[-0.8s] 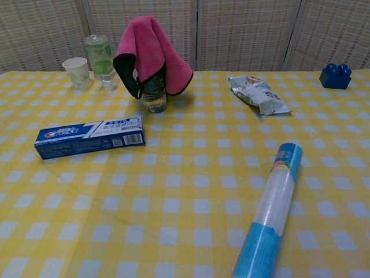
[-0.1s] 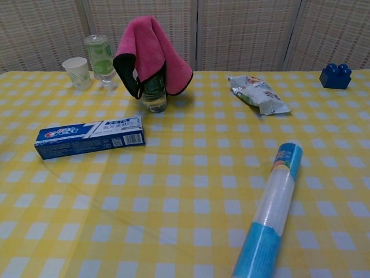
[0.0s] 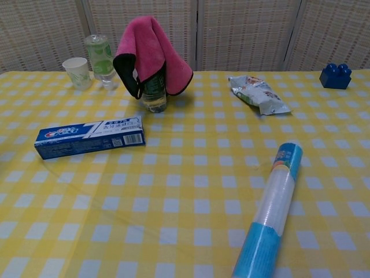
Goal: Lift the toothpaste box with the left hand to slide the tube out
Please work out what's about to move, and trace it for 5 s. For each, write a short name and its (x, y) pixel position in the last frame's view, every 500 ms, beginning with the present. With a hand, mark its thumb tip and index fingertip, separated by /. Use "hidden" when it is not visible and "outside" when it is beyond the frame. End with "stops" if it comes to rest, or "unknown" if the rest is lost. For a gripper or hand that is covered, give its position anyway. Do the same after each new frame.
blue toothpaste box: (90, 138) (90, 138) (90, 138) (90, 138) (84, 133) (71, 114) (63, 93) (57, 85) (44, 82) (7, 89) (43, 97)
white toothpaste tube: hidden hidden hidden hidden hidden hidden hidden hidden (123, 120) (118, 130) (116, 134)
left robot hand: outside (16, 133)/(46, 82) (46, 144)/(75, 103) (56, 153)/(83, 118) (55, 148)/(75, 118) (39, 126)/(61, 97) (22, 98)/(55, 69) (12, 84)/(52, 57) (2, 78)/(38, 52) outside (7, 107)/(43, 71)

